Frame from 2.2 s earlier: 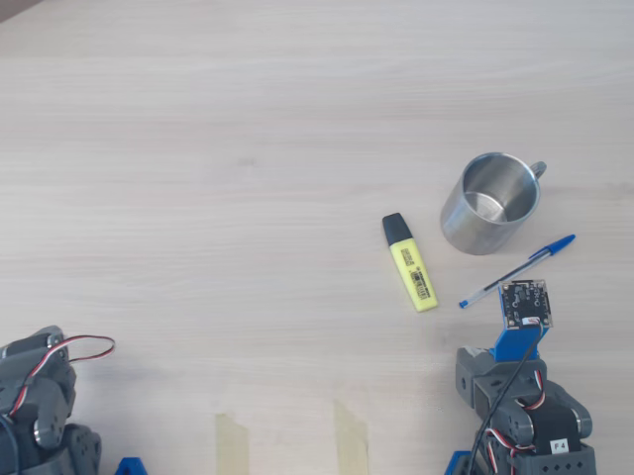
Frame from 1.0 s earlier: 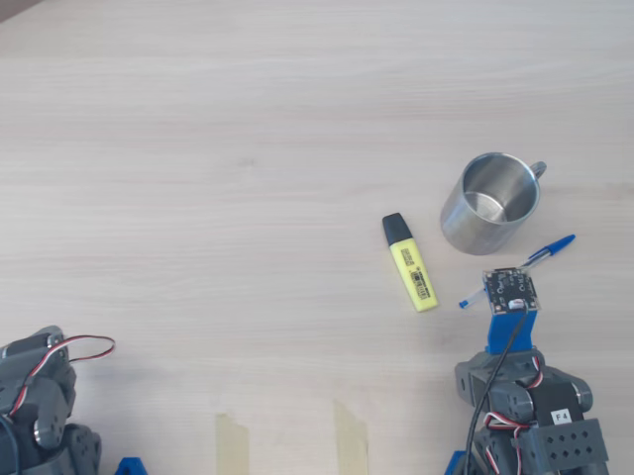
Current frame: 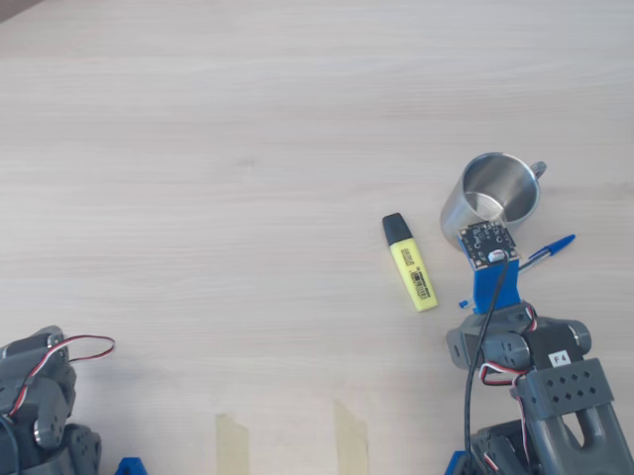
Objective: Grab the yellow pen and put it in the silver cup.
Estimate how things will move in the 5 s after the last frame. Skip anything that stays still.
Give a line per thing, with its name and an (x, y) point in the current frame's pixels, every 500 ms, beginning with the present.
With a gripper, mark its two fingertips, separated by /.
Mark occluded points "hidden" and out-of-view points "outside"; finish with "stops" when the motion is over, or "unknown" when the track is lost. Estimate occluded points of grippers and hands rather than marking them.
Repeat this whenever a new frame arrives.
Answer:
yellow highlighter with black cap: (410, 262) (410, 262) (410, 262) (410, 262) (410, 262) (410, 262) (411, 261) (412, 258) (411, 256) (411, 255) (406, 248)
gripper: (460, 331)/(465, 322) (454, 318)/(464, 299) (447, 299)/(456, 280) (430, 279)/(438, 260) (414, 268)/(421, 249) (405, 269)/(412, 250) (403, 268)/(409, 250) (400, 264)/(406, 246) (401, 264)/(406, 250) (401, 264)/(406, 250) (398, 254)/(403, 240)

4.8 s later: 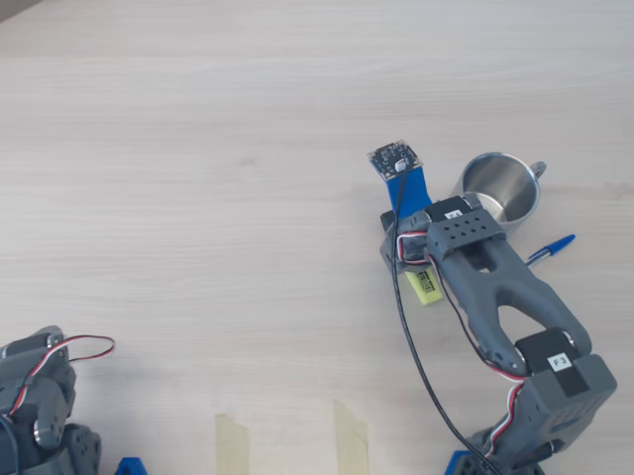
yellow highlighter with black cap: (411, 255) (399, 237) (404, 215) (410, 193) (421, 169) (430, 150) (445, 136) (472, 130) (495, 135) (518, 140) (534, 141)
gripper: (400, 262)/(405, 249) (392, 240)/(397, 226) (394, 223)/(400, 208) (402, 198)/(409, 182) (413, 176)/(422, 160) (416, 155)/(427, 140) (433, 137)/(447, 124) (467, 130)/(482, 121) (503, 140)/(519, 133) (516, 140)/(532, 133) (523, 141)/(540, 135)

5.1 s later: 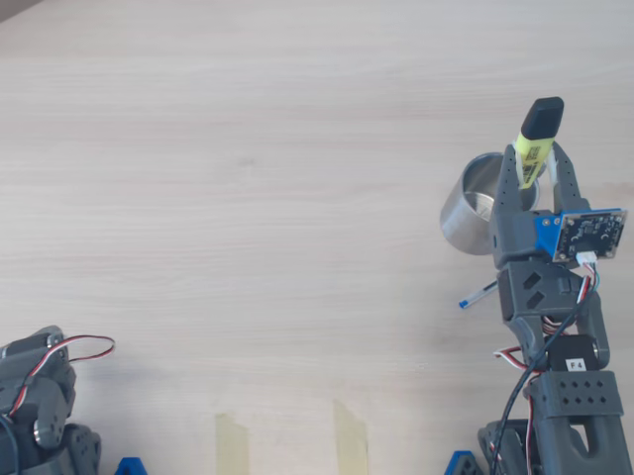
yellow highlighter with black cap: (537, 142) (525, 137) (523, 134) (515, 142) (509, 150) (505, 175) (504, 180) (504, 180) (504, 180) (505, 179) (497, 190)
gripper: (526, 139)/(542, 133) (515, 134)/(531, 128) (521, 130)/(536, 124) (507, 138)/(521, 131) (500, 146)/(514, 139) (496, 175)/(509, 168) (495, 179)/(508, 172) (495, 179)/(508, 172) (495, 179)/(508, 172) (495, 179)/(511, 170) (495, 178)/(516, 167)

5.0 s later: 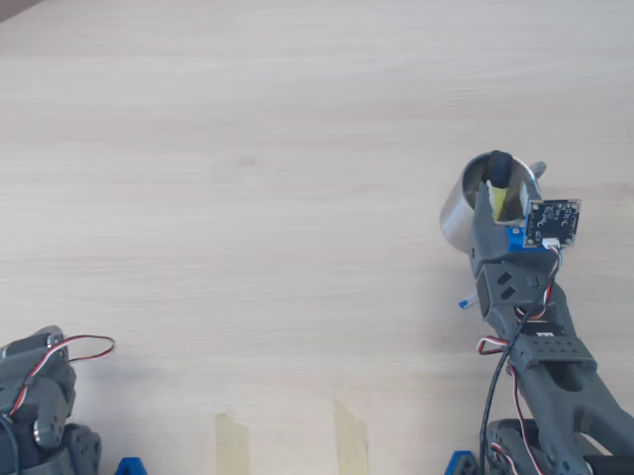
gripper: (495, 178)/(516, 167) (495, 178)/(518, 166) (495, 165)/(519, 153) (493, 166)/(517, 154) (490, 163)/(515, 150) (488, 170)/(514, 157) (491, 185)/(517, 171) (485, 206)/(510, 193) (497, 222)/(522, 210) (493, 244)/(517, 232) (485, 277)/(499, 268)

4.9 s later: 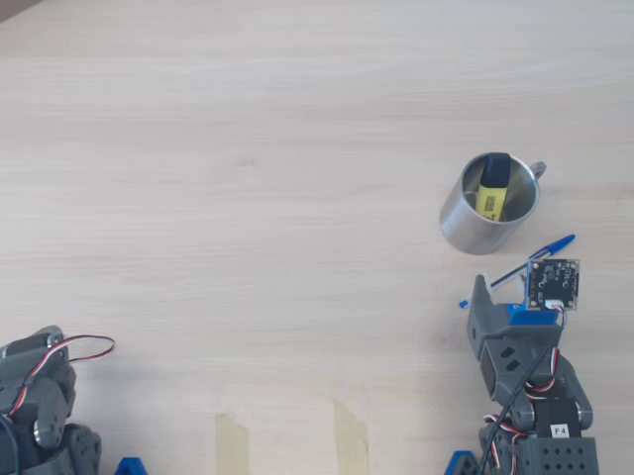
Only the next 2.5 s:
gripper: (486, 270)/(507, 257) (482, 311)/(483, 311) (479, 348)/(479, 348) stops

